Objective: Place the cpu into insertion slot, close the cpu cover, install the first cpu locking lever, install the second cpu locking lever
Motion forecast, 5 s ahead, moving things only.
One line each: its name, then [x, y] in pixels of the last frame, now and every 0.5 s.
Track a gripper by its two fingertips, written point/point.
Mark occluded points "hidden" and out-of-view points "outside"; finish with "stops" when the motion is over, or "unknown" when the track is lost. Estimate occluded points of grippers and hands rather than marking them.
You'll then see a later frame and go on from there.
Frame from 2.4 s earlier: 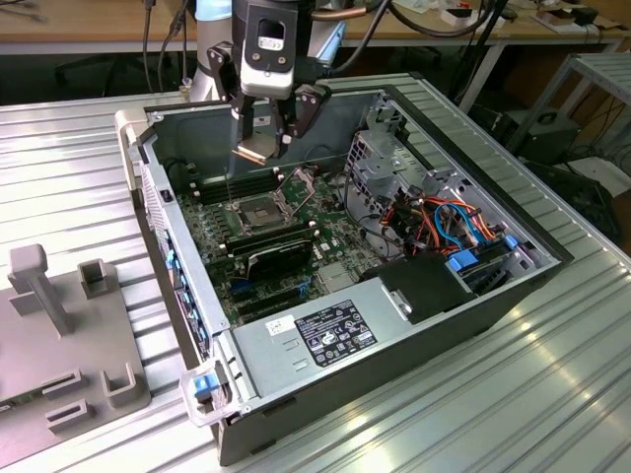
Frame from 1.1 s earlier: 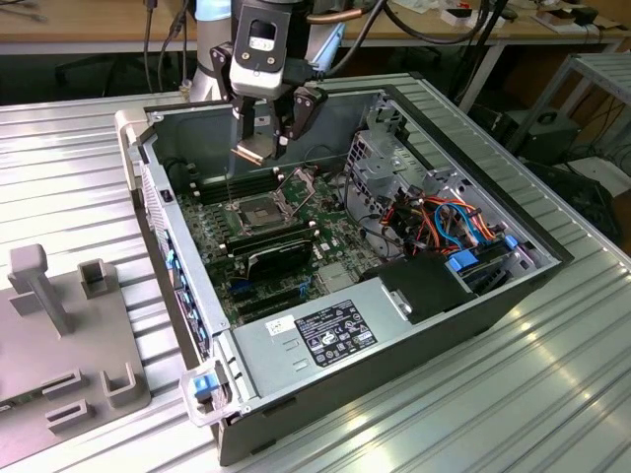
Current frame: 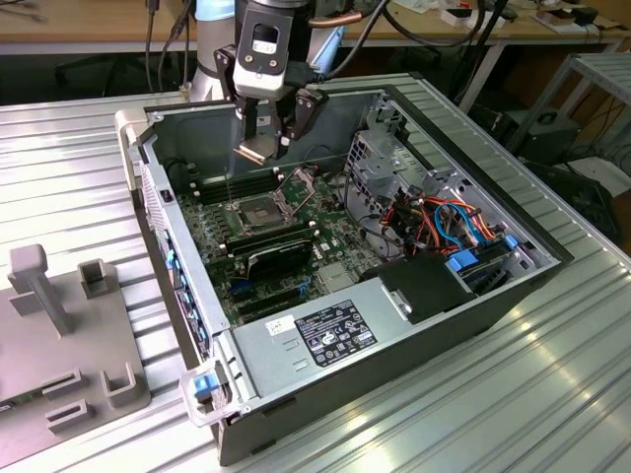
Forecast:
square silver CPU: [257, 148] [258, 151] [258, 154] [258, 157] stops
gripper: [278, 154]/[250, 137] [280, 159]/[254, 141] [278, 163]/[255, 144] [278, 165]/[256, 146] [277, 167]/[256, 148] stops

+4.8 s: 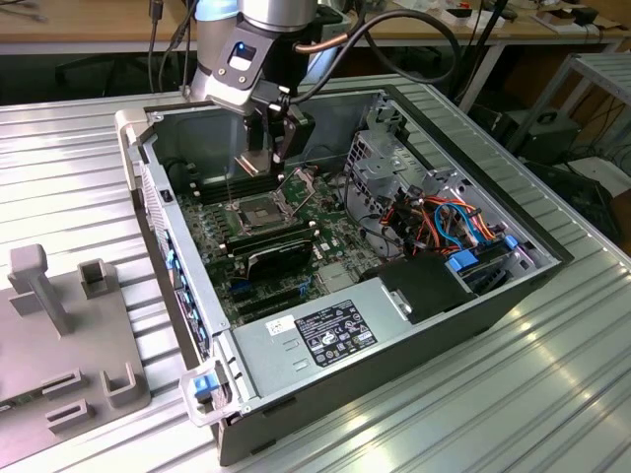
square silver CPU: [258, 161] [258, 163] [257, 165] [257, 165] [257, 166] [258, 166] [260, 170] [261, 174] [262, 176] stops
gripper: [276, 170]/[257, 149] [275, 171]/[257, 151] [275, 173]/[257, 152] [275, 173]/[257, 153] [275, 173]/[257, 153] [275, 173]/[257, 153] [277, 183]/[261, 162] [277, 182]/[262, 161] [277, 182]/[261, 162] [277, 184]/[263, 163] [279, 189]/[266, 168]

